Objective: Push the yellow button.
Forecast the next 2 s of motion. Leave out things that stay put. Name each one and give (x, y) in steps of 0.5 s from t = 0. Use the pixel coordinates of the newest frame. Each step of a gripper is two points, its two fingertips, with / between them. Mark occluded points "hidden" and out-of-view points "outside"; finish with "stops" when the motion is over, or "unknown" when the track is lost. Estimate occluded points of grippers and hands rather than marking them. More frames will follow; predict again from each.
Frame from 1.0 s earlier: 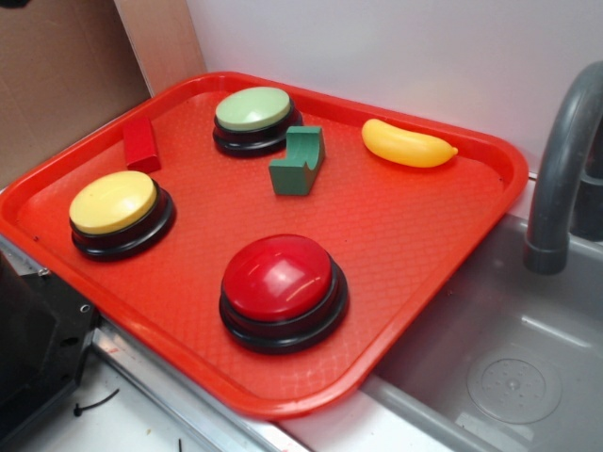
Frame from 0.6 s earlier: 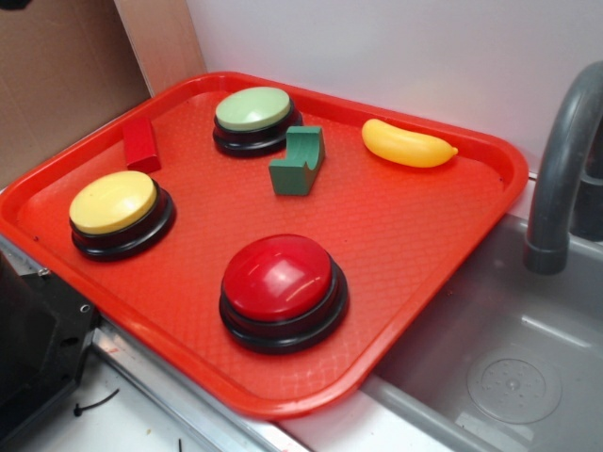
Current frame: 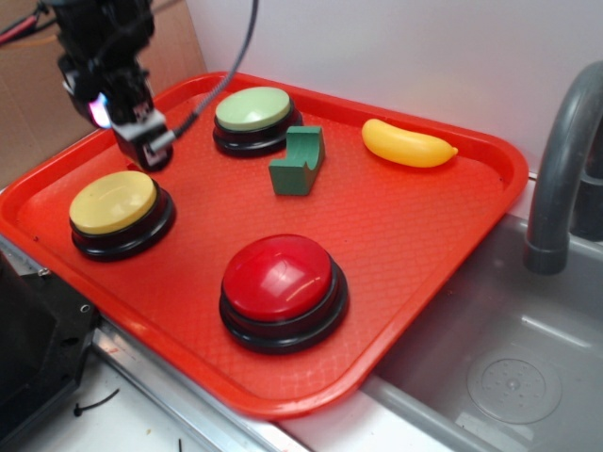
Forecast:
robot's right gripper: (115, 122)/(156, 153) (113, 172)/(150, 203) (107, 153)/(145, 187) (97, 109)/(139, 140) (90, 91)/(133, 120)

